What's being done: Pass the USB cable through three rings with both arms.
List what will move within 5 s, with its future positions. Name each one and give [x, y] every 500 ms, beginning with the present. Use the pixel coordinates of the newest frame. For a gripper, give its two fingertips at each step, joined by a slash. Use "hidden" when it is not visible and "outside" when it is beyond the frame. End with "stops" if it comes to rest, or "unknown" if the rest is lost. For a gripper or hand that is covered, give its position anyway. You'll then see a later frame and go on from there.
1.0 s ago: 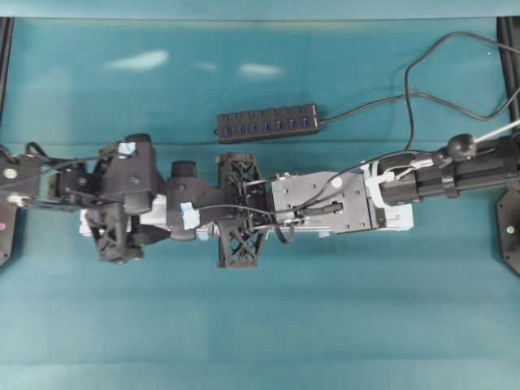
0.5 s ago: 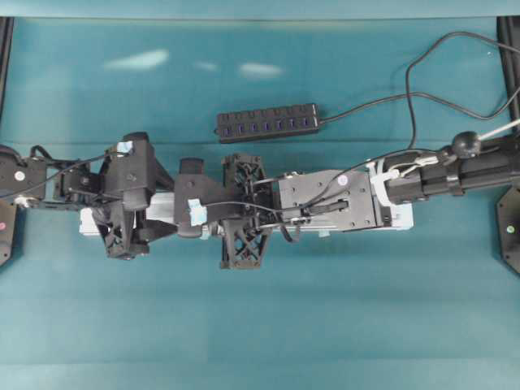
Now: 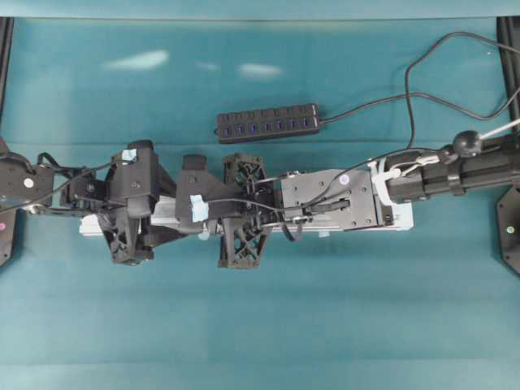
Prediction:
black USB cable: [412, 135] [412, 135] [412, 135] [410, 135] [403, 134] [395, 134] [387, 132] [384, 132] [379, 130] [373, 128] [373, 128]
robot's left gripper: [184, 194]/[186, 239] [194, 200]/[196, 235] [200, 215]/[200, 225] [199, 216]/[199, 227] [191, 218]/[191, 229] [174, 217]/[175, 228] [172, 210]/[172, 222] [171, 211]/[171, 223] [171, 209]/[171, 220] stops
robot's right gripper: [206, 221]/[206, 219] [204, 219]/[205, 218] [205, 219]/[206, 217] [205, 225]/[206, 215] [206, 246]/[210, 192] [227, 234]/[232, 180] [239, 229]/[244, 171] [263, 226]/[268, 166] [280, 230]/[284, 170] [283, 230]/[286, 170] [285, 230]/[289, 171]

